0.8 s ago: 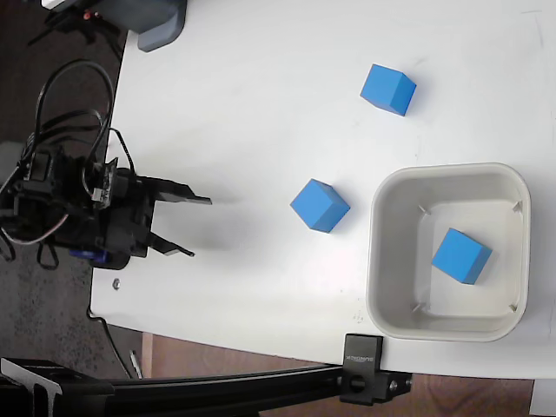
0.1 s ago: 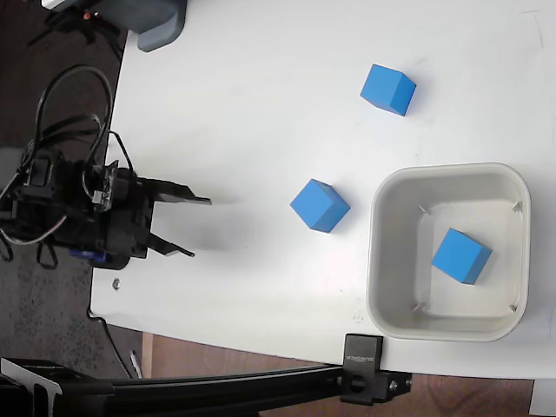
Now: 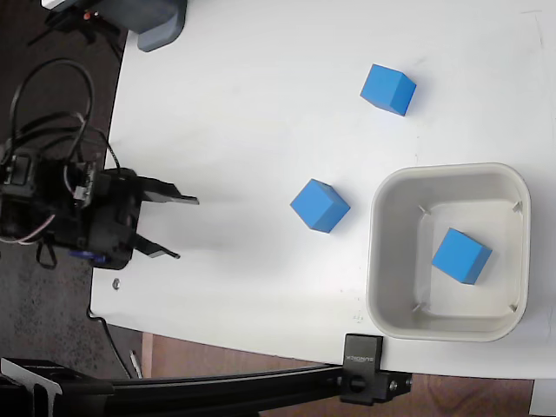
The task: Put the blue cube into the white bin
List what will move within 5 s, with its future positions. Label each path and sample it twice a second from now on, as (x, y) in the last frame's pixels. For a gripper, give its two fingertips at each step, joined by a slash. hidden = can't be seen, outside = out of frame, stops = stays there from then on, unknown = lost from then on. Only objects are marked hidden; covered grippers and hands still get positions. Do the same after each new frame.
blue cube: (320, 206) (320, 206) (320, 206) (320, 206) (320, 206) (320, 206) (320, 205) (313, 208) (318, 217) (383, 240) (432, 271)
black gripper: (199, 202)/(180, 256) (222, 198)/(218, 255) (260, 180)/(280, 229) (287, 174)/(310, 220) (301, 179)/(327, 223) (308, 175)/(334, 219) (311, 179)/(336, 217) (309, 186)/(330, 222) (327, 190)/(330, 238) (386, 202)/(375, 262) (346, 208)/(327, 270)

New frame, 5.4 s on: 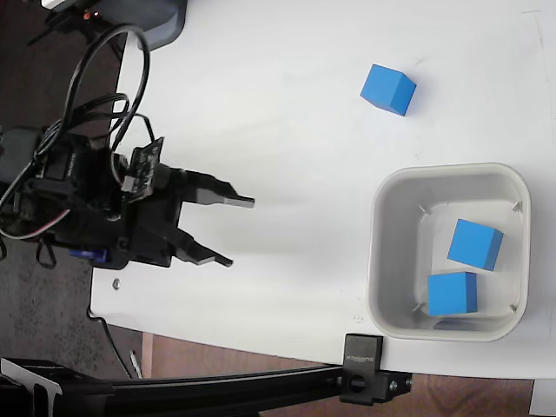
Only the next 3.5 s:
black gripper: (255, 203)/(232, 263) (211, 211)/(189, 263) (208, 213)/(185, 265) (208, 212)/(186, 264) (208, 212)/(186, 264) (209, 210)/(187, 262) (210, 206)/(190, 258) (211, 202)/(193, 254)

